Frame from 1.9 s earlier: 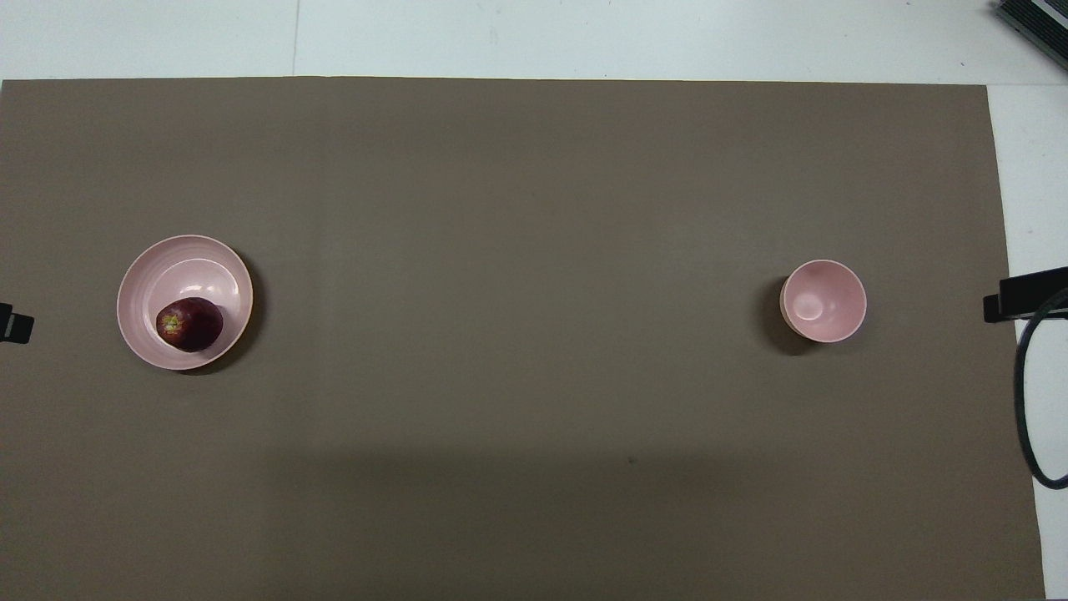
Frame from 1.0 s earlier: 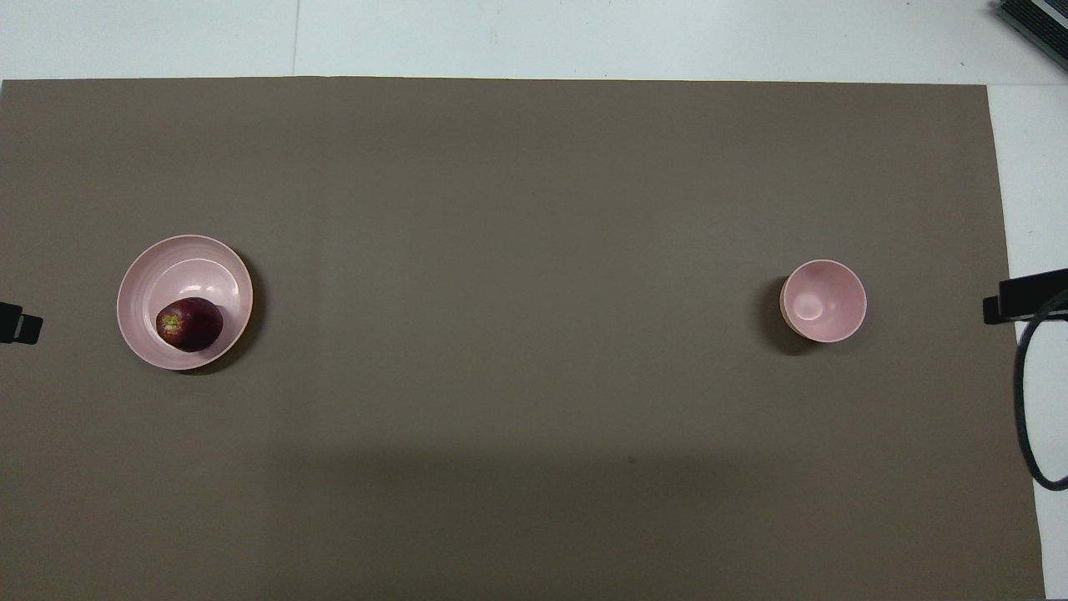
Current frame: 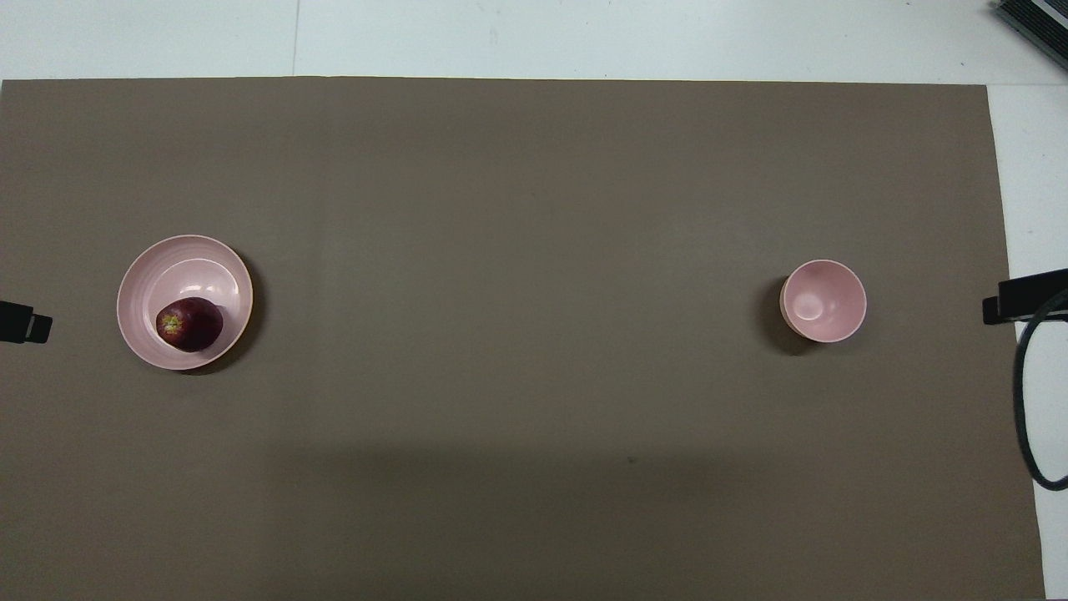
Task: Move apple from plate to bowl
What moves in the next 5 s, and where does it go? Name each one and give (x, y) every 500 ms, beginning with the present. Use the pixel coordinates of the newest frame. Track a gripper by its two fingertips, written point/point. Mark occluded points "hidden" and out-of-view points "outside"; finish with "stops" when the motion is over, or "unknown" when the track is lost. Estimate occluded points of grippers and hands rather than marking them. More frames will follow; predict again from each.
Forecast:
dark red apple: (190, 324) (190, 324) (190, 324) (190, 324) (190, 324) (190, 324) (190, 314) (194, 300) (272, 291) (378, 295) (470, 284)
robot's left gripper: (36, 329)/outside (72, 321)/outside (148, 318)/(68, 307) (180, 315)/(110, 305) (209, 313)/(146, 305) (215, 322)/(156, 313) (205, 317)/(160, 310) (207, 297)/(162, 290) (285, 285)/(247, 285) (391, 284)/(361, 292) (470, 275)/(446, 293)
robot's right gripper: outside/(993, 312) outside/(993, 312) outside/(993, 312) outside/(993, 312) outside/(993, 312) outside/(993, 312) outside/(993, 312) outside/(998, 319) (1066, 340)/(969, 336) (969, 352)/(891, 334) (884, 368)/(822, 315)

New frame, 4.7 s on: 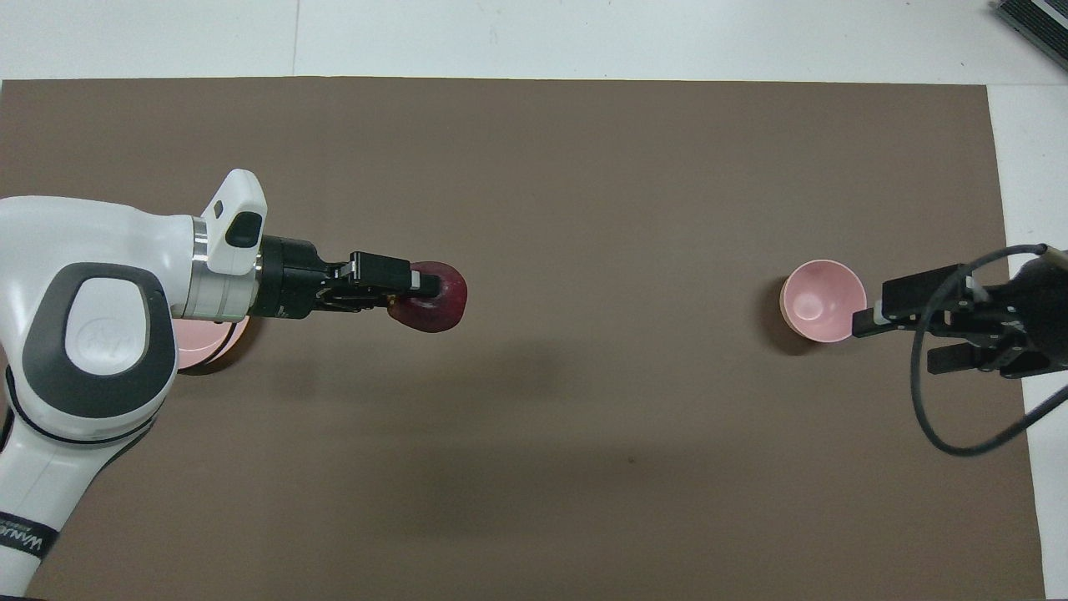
dark red apple: (427, 296) (507, 275) (573, 255) (593, 240) (607, 248) (623, 257) (624, 259) (625, 260) (621, 259) (620, 259) (635, 262)
robot's left gripper: (433, 284)/(405, 296) (507, 258)/(483, 281) (578, 232)/(556, 264) (589, 218)/(567, 252) (606, 229)/(582, 262) (622, 240)/(595, 271) (623, 241)/(596, 271) (625, 242)/(597, 273) (621, 239)/(594, 270) (623, 239)/(590, 276) (590, 214)/(558, 259)
robot's right gripper: (928, 360)/(857, 327) (837, 372)/(782, 303) (765, 364)/(722, 273) (723, 337)/(688, 244) (707, 302)/(675, 209) (661, 292)/(630, 198) (639, 297)/(606, 204) (628, 302)/(594, 213) (622, 297)/(592, 220) stops

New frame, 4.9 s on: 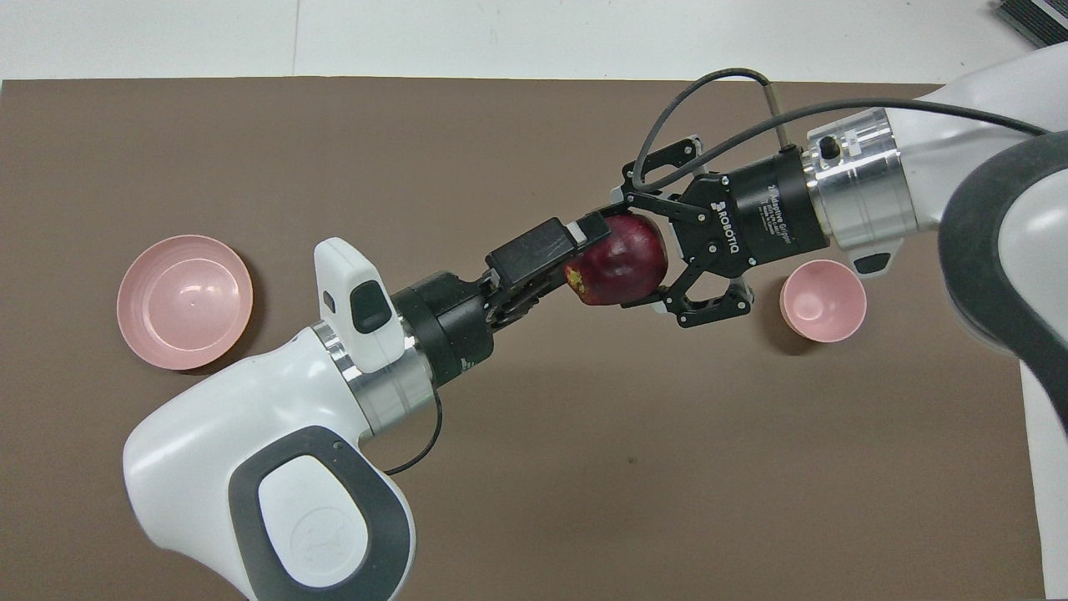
dark red apple: (617, 259) (687, 273) (756, 288) (820, 297) (831, 291) (828, 290) (825, 294) (822, 299) stops
robot's left gripper: (602, 223)/(568, 266) (571, 201)/(543, 248) (529, 175)/(498, 220) (478, 162)/(449, 205) (441, 221)/(387, 247) (314, 253)/(241, 261) (165, 268)/(72, 264) (65, 314)/outside stops
robot's right gripper: (621, 297)/(591, 221) (667, 288)/(637, 217) (772, 300)/(722, 268) (836, 288)/(786, 287) (847, 279)/(798, 288) (843, 279)/(796, 287) (841, 283)/(795, 291) stops

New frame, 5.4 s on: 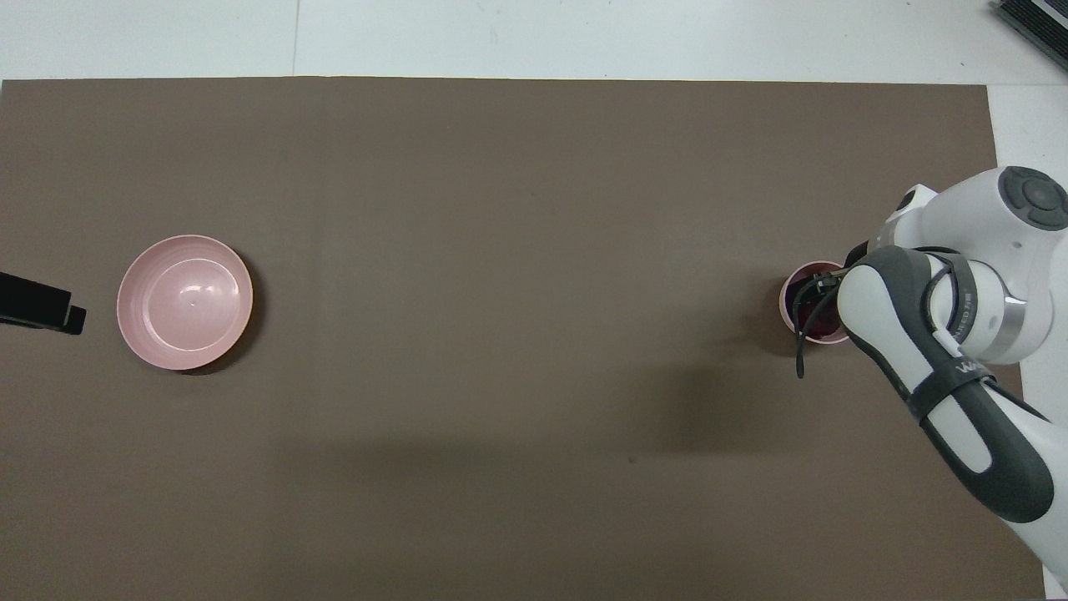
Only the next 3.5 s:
robot's right gripper: (847, 289)/(793, 299) (869, 275)/(809, 282) (926, 288)/(854, 285) (1017, 308)/(930, 302) outside/(1000, 314) outside/(1017, 316) outside/(1017, 321) outside/(1022, 321)

